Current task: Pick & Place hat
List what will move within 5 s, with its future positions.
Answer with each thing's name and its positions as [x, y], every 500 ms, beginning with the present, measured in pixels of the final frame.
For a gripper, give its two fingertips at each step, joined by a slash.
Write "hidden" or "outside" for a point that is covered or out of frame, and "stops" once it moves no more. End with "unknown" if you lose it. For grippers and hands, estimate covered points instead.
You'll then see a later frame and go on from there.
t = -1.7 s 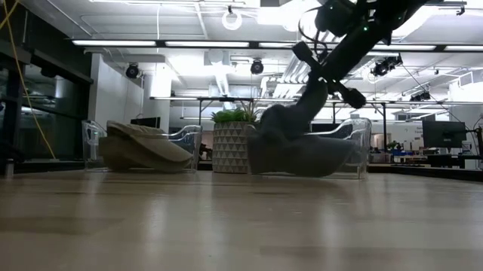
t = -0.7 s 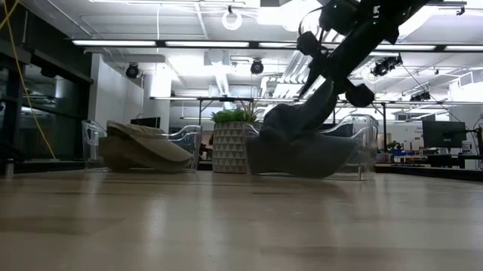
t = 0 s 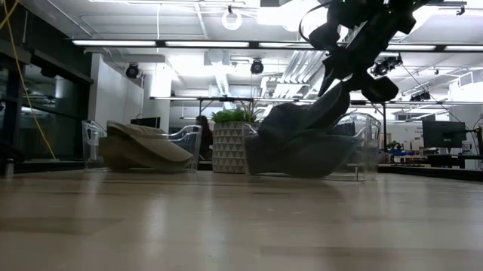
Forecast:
black cap: [301, 154] [298, 154] [297, 154] [297, 154] [297, 154] [297, 154] [294, 154] [287, 154] stops
robot's right gripper: [318, 96]/[325, 102] [337, 91]/[345, 99] [346, 72]/[352, 81] [344, 92]/[345, 93] [353, 112]/[354, 112] [329, 119]/[330, 119] [316, 108]/[316, 108] [306, 98]/[306, 98] [299, 87]/[299, 87] [307, 62]/[310, 73] [293, 104]/[305, 108]

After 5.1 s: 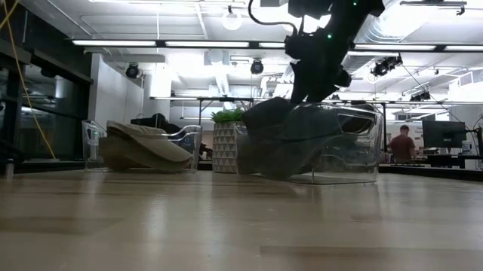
dark grey cap: [299, 120] [299, 113] [299, 105] [297, 115] [309, 132] [314, 135] [316, 131] stops
clear plastic bin: [309, 145] [307, 145] [306, 145] [306, 145] [320, 147] [323, 147] [328, 147] stops
black cap: [286, 154] [285, 153] [284, 152] [284, 153] [297, 156] [302, 157] [306, 155] stops
robot's right gripper: [291, 106]/[304, 111] [295, 107]/[295, 107] [289, 79]/[289, 79] [293, 103]/[293, 103] [309, 132]/[309, 132] [317, 145]/[317, 145] [316, 126]/[319, 127] [317, 108]/[318, 109] [311, 101]/[325, 111] [303, 75]/[306, 78] [261, 89]/[261, 89]

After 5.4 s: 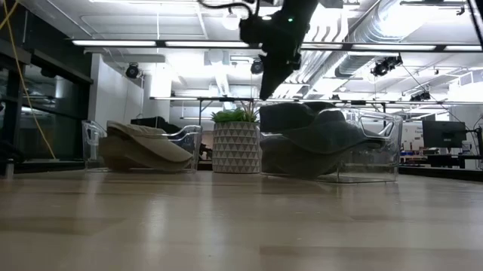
dark grey cap: [317, 128] [319, 130] [326, 132] [329, 133] stops
robot's left gripper: outside outside outside outside outside outside outside outside outside outside [87, 20]/outside
robot's right gripper: [262, 98]/[262, 98] [282, 122]/[282, 122] [284, 129]/[284, 129] [281, 131]/[281, 131] [305, 111]/[305, 111] [335, 108]/[335, 108] [328, 127]/[328, 127] [325, 137]/[325, 137] [324, 96]/[324, 96] [339, 44]/[339, 44] [338, 39]/[338, 39]

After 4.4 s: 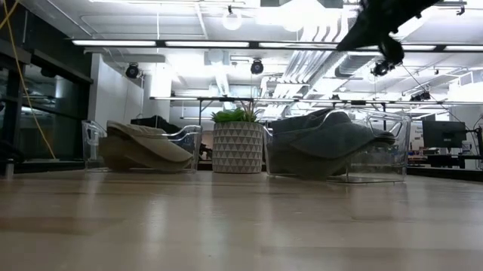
robot's left gripper: outside [84, 7]/outside [115, 42]/[117, 4] [134, 68]/[133, 31] [135, 95]/[137, 61] [132, 87]/[130, 51] stops
robot's right gripper: [335, 51]/[335, 51] [337, 39]/[337, 39] [335, 23]/[335, 23] [318, 28]/[318, 28] [309, 24]/[309, 24] [328, 30]/[328, 30] [345, 51]/[345, 51] [353, 42]/[353, 42] [370, 49]/[370, 49] [378, 63]/[378, 63] [379, 63]/[379, 63]

